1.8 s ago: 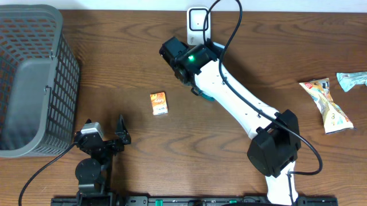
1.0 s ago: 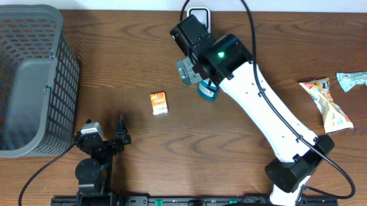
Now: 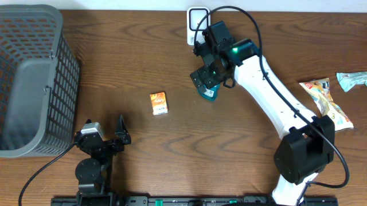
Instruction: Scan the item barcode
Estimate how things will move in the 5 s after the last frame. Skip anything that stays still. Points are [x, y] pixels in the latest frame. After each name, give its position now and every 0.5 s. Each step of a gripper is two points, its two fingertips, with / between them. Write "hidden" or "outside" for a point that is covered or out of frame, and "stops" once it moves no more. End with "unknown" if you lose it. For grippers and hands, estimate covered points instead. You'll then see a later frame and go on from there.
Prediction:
teal mouthwash bottle: [209, 88] [208, 88] [209, 90] [211, 98] [220, 100] [224, 96] [236, 79] hidden hidden [208, 12] [207, 23]
robot's right gripper: [197, 84]/[221, 70] [198, 82]/[213, 74] [204, 83]/[210, 80] [209, 92]/[214, 90] [227, 90]/[229, 89] [224, 88]/[226, 85] [229, 60]/[237, 58] [225, 18]/[234, 16] [201, 12]/[207, 8] [194, 16]/[197, 11] [201, 23]/[203, 18]

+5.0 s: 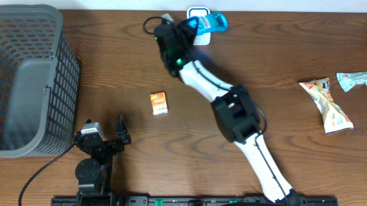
teal mouthwash bottle: [207, 23] [295, 38] hidden hidden hidden [319, 64] stops
robot's right gripper: [201, 23]/[203, 18] [292, 34]/[299, 30] [310, 49]/[336, 46] [229, 22]/[258, 20] [150, 99]/[173, 91] [160, 104]/[168, 101] [158, 97]/[158, 97] [159, 108]/[159, 108] [171, 96]/[178, 96] [158, 96]/[184, 105] [169, 103]/[185, 113]

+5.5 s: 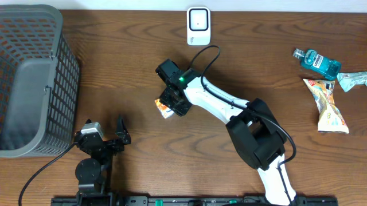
small orange tissue pack: [166, 106] [173, 102] [194, 97] [220, 105] [217, 109] [213, 64] [207, 22] [206, 15] [207, 17] [276, 41] hidden
robot's right gripper: [168, 104]/[175, 110] [174, 107]/[175, 107] [207, 98]/[207, 98] [229, 110]/[229, 110] [219, 110]/[219, 110] [222, 62]/[222, 62] [212, 11]/[212, 11] [213, 25]/[213, 25] [215, 19]/[216, 19] [281, 42]/[281, 42] [358, 92]/[358, 92]

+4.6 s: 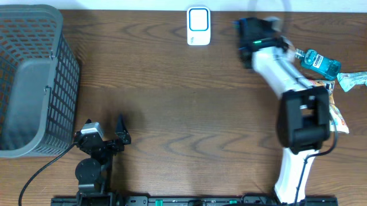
small orange tissue pack: [285, 45] hidden [351, 105] stops
robot's right gripper: [295, 50]/[295, 50] [359, 96]/[359, 96] [344, 70]/outside [339, 30]/outside [333, 111]/outside [309, 165]/[350, 178] [292, 138]/[341, 128] [268, 116]/[307, 107] [265, 116]/[298, 113] [263, 118]/[295, 115] [263, 118]/[295, 115]

